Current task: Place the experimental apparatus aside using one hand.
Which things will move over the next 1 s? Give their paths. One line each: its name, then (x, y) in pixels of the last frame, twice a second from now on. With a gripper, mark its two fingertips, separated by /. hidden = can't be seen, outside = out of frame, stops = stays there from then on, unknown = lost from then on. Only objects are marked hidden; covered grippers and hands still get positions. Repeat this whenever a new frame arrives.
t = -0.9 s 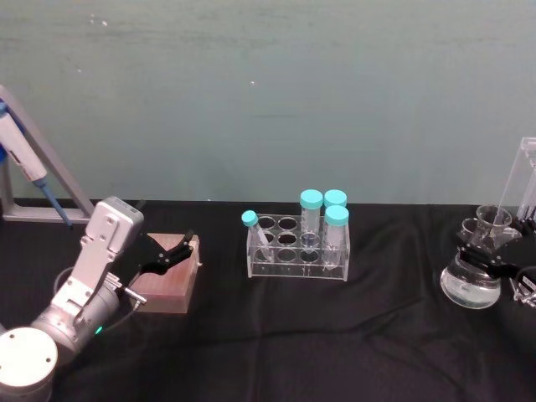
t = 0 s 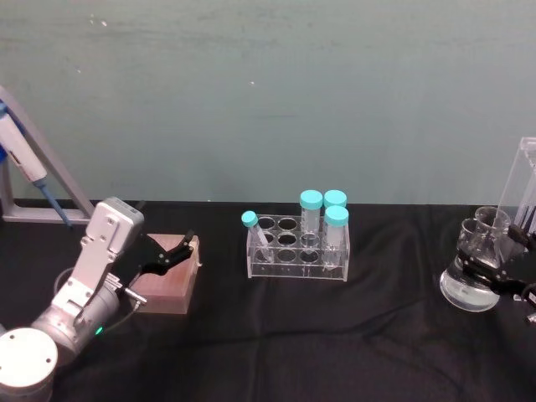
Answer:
robot's right gripper: (464, 251)/(512, 231) (468, 257)/(517, 236) (436, 272)/(479, 243)

